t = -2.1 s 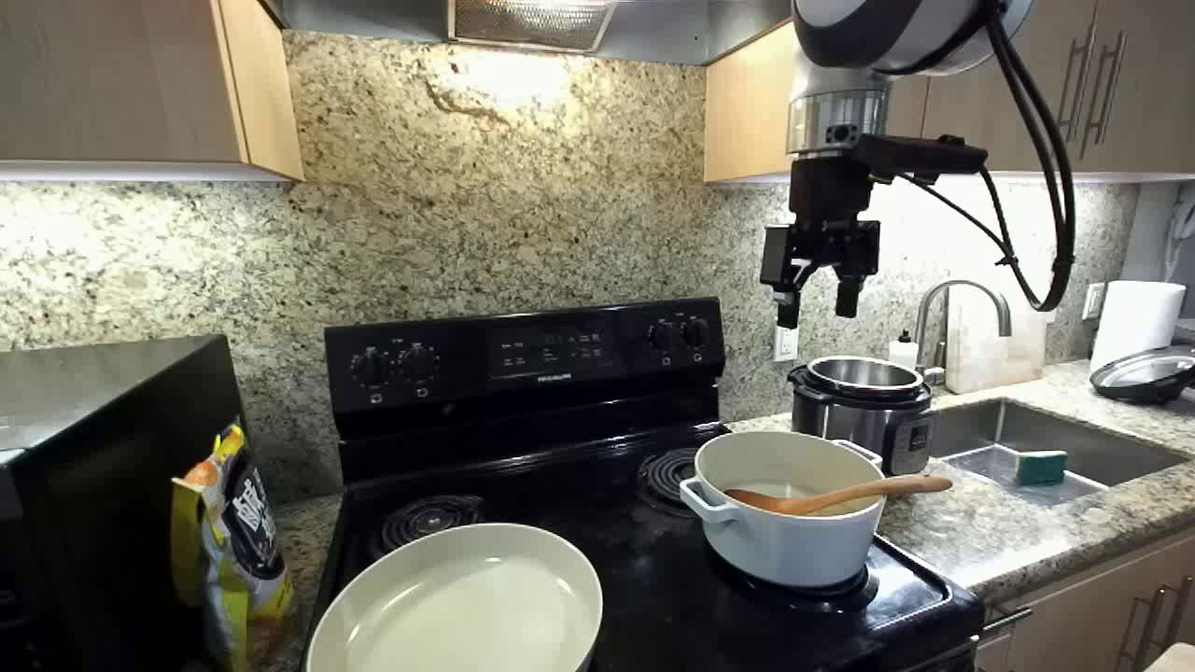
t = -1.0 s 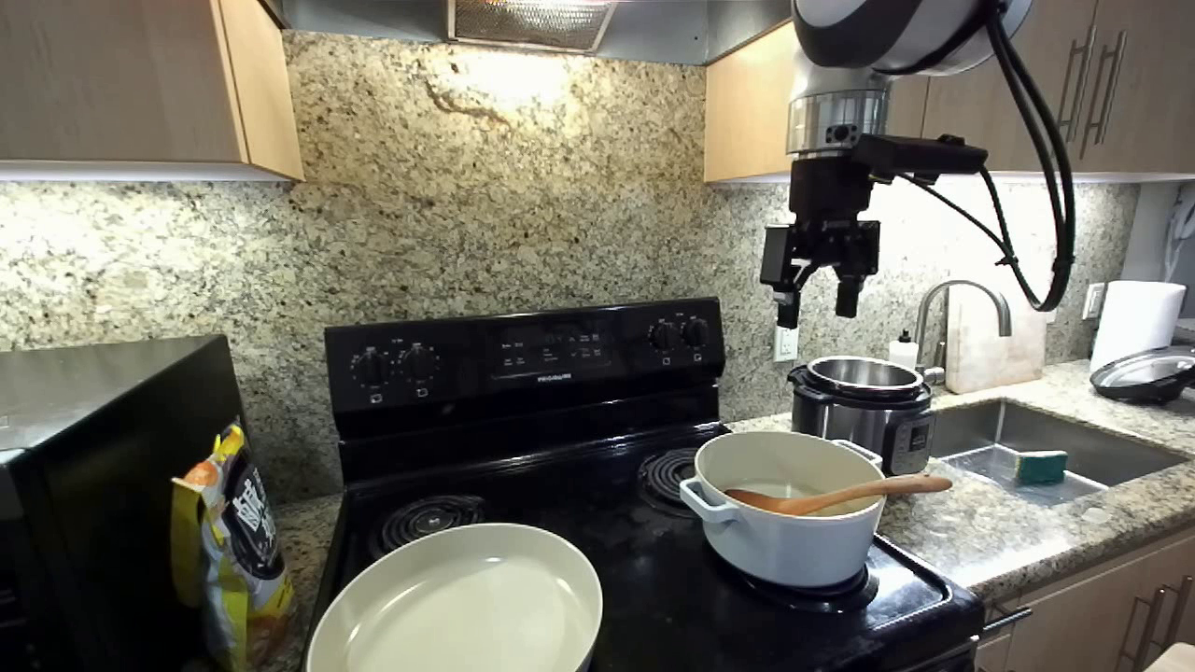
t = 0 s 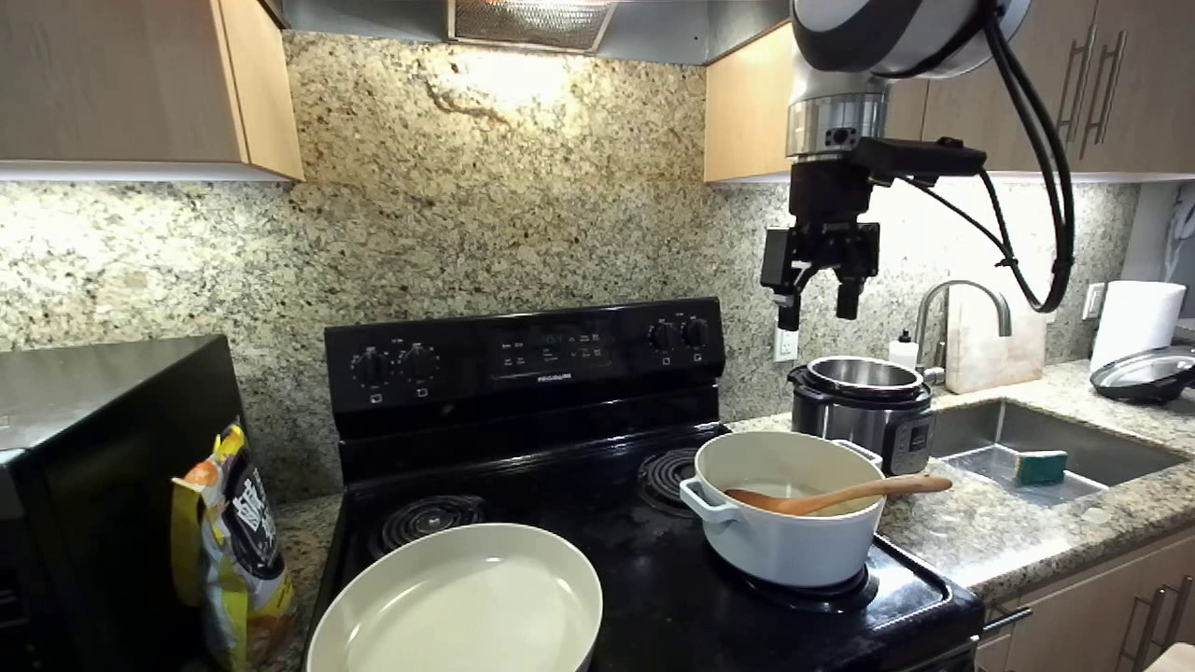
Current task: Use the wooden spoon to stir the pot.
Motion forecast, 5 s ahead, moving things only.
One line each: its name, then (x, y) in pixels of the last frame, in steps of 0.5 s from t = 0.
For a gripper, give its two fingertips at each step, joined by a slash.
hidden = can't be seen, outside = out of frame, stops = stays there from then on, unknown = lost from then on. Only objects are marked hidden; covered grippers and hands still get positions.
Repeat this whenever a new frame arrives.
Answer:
wooden spoon: (823, 498) (823, 498) (823, 498) (823, 498) (823, 498) (823, 498) (823, 498) (825, 497) (825, 495) (833, 483) (861, 469)
gripper: (846, 319)/(791, 330) (883, 359)/(830, 374) (904, 376)/(852, 393) (927, 402)/(879, 425) (923, 436)/(884, 465) (924, 453)/(899, 483) (920, 470)/(904, 497) (918, 487)/(912, 499) (915, 486)/(912, 495) (917, 466)/(914, 475) (949, 439)/(947, 449)

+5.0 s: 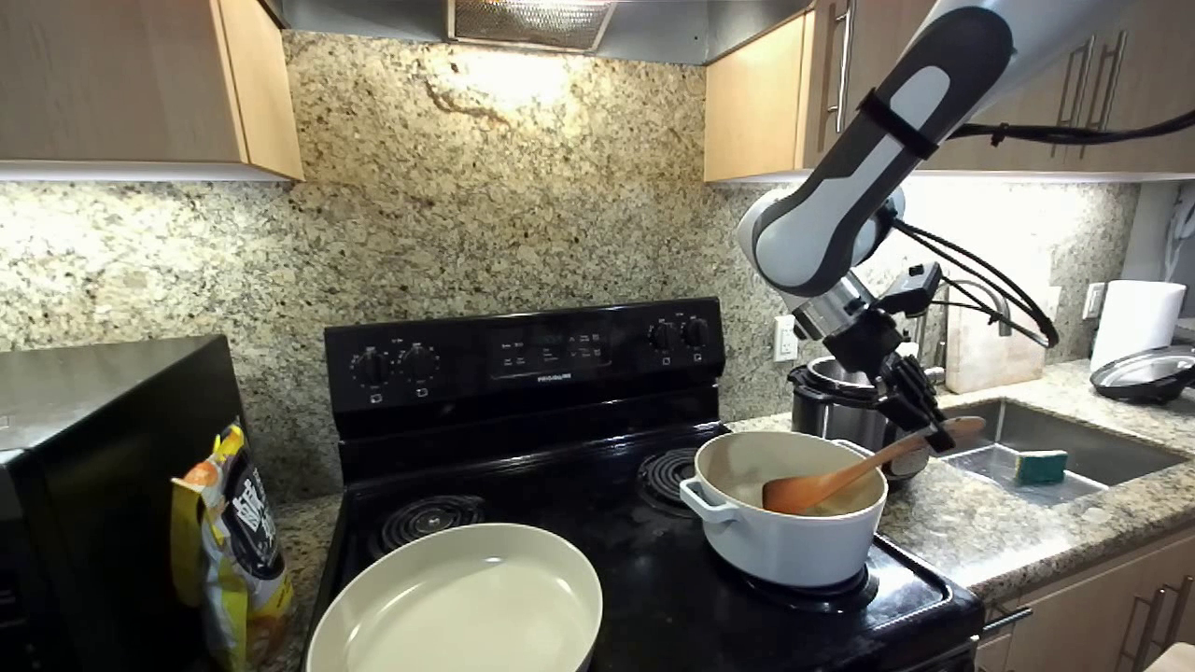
wooden spoon: (861, 469) (885, 474) (865, 473) (846, 464) (856, 468) (860, 477) (851, 480) (839, 472) (842, 474) (847, 480) (834, 485)
gripper: (949, 439)/(947, 449) (974, 429)/(974, 440) (939, 429)/(940, 439) (928, 418)/(928, 428) (936, 424)/(936, 434) (943, 436)/(943, 445) (930, 439)/(929, 449) (916, 432)/(915, 441) (924, 433)/(922, 442) (930, 437)/(929, 446) (911, 446)/(908, 455)

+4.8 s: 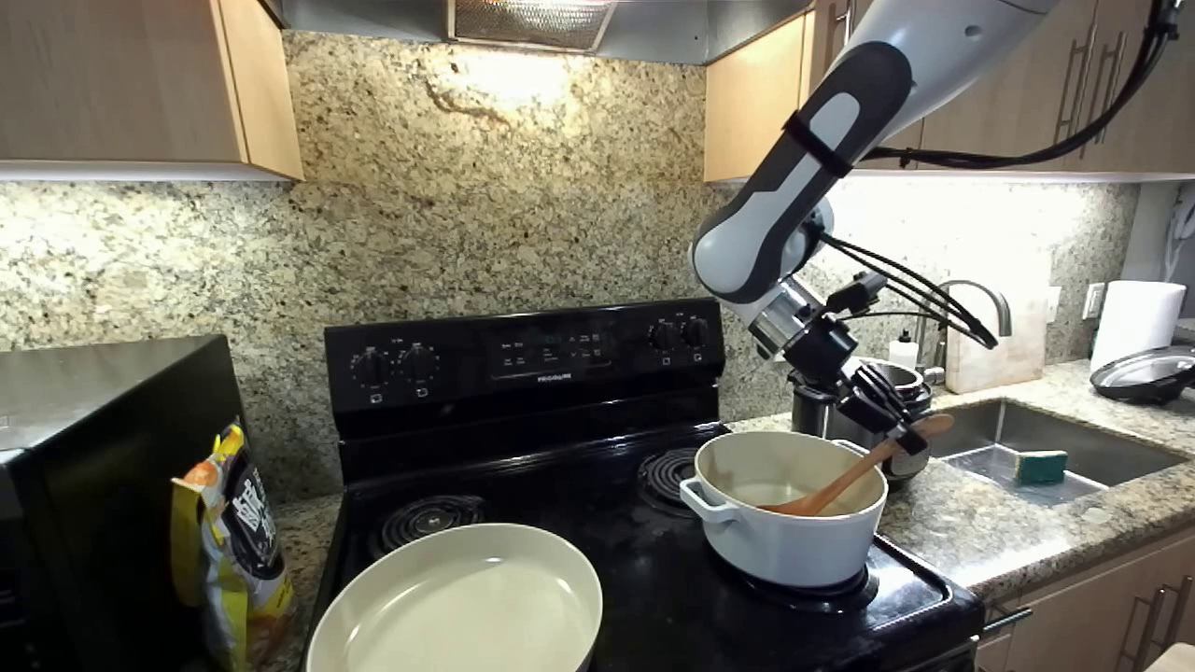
wooden spoon: (842, 483) (823, 487) (825, 488) (829, 488) (833, 489) (827, 484) (820, 479) (816, 481) stops
gripper: (922, 441)/(920, 450) (898, 450)/(895, 458) (894, 447)/(890, 455) (909, 450)/(905, 458) (914, 459)/(910, 468) (896, 451)/(892, 459) (894, 444)/(890, 452) (915, 452)/(911, 461) (904, 461)/(901, 470) (887, 454)/(883, 462) (886, 446)/(882, 454)

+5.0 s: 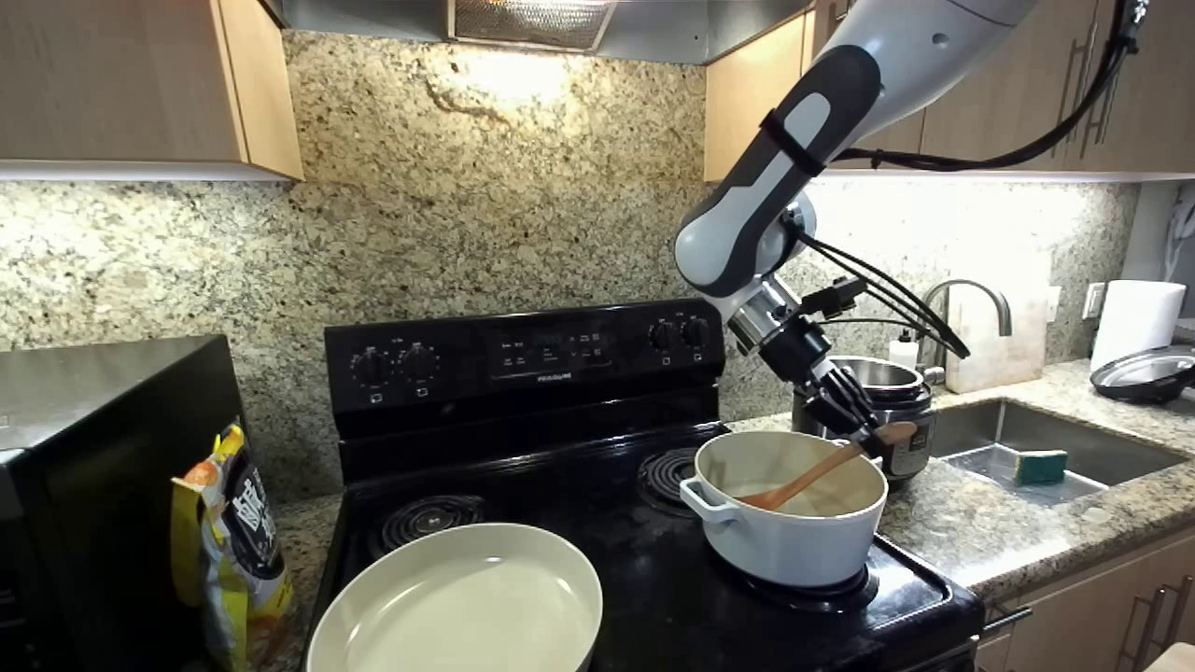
wooden spoon: (809, 480) (818, 480) (818, 483) (805, 483) (798, 474) (801, 462) (809, 455) (800, 465) (796, 470) stops
gripper: (886, 446)/(882, 454) (900, 446)/(895, 454) (896, 451)/(890, 459) (880, 455)/(874, 462) (872, 436)/(867, 445) (872, 417)/(868, 426) (884, 407)/(880, 415) (870, 428)/(864, 435) (868, 431)/(860, 437) (883, 431)/(875, 437) (877, 439)/(868, 445)

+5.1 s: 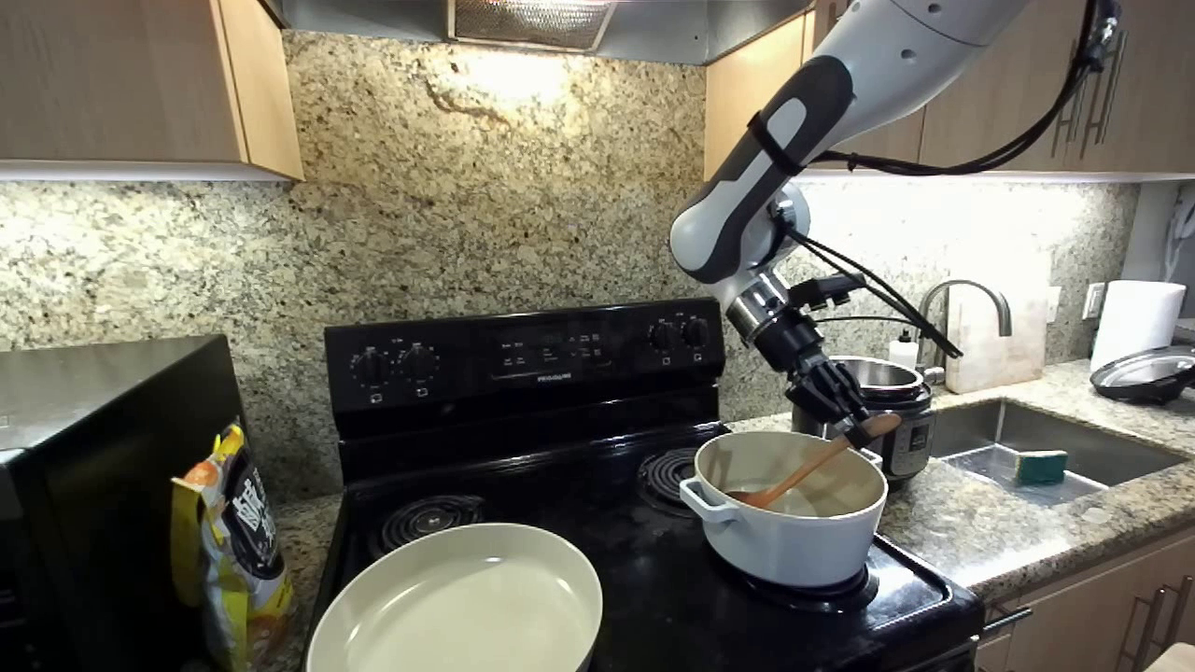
wooden spoon: (799, 476) (799, 476) (814, 475) (820, 477) (814, 481) (814, 483) (821, 483) (805, 488) (811, 479) (829, 476) (826, 476)
gripper: (875, 440)/(867, 446) (871, 442)/(862, 448) (891, 440)/(881, 446) (899, 449)/(888, 454) (887, 455)/(876, 460) (896, 448)/(887, 454) (903, 451)/(894, 458) (885, 457)/(875, 464) (887, 446)/(878, 453) (907, 443)/(897, 450) (904, 446)/(894, 452)

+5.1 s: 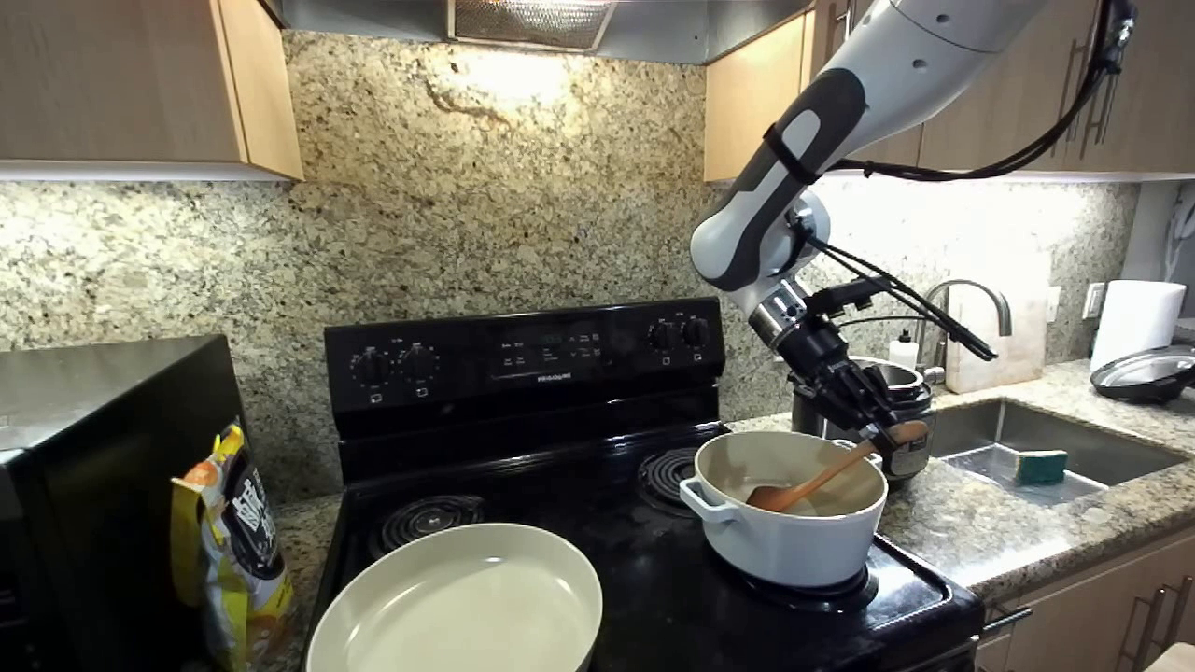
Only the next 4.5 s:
wooden spoon: (825, 476) (825, 476) (814, 472) (809, 464) (813, 466) (812, 469) (796, 466) (805, 462) (825, 466) (807, 471)
gripper: (904, 446)/(894, 452) (902, 444)/(892, 451) (889, 442)/(880, 449) (877, 430)/(867, 436) (885, 431)/(874, 437) (884, 440)/(874, 447) (861, 432)/(851, 439) (873, 425)/(863, 431) (896, 432)/(886, 438) (879, 437)/(868, 443)

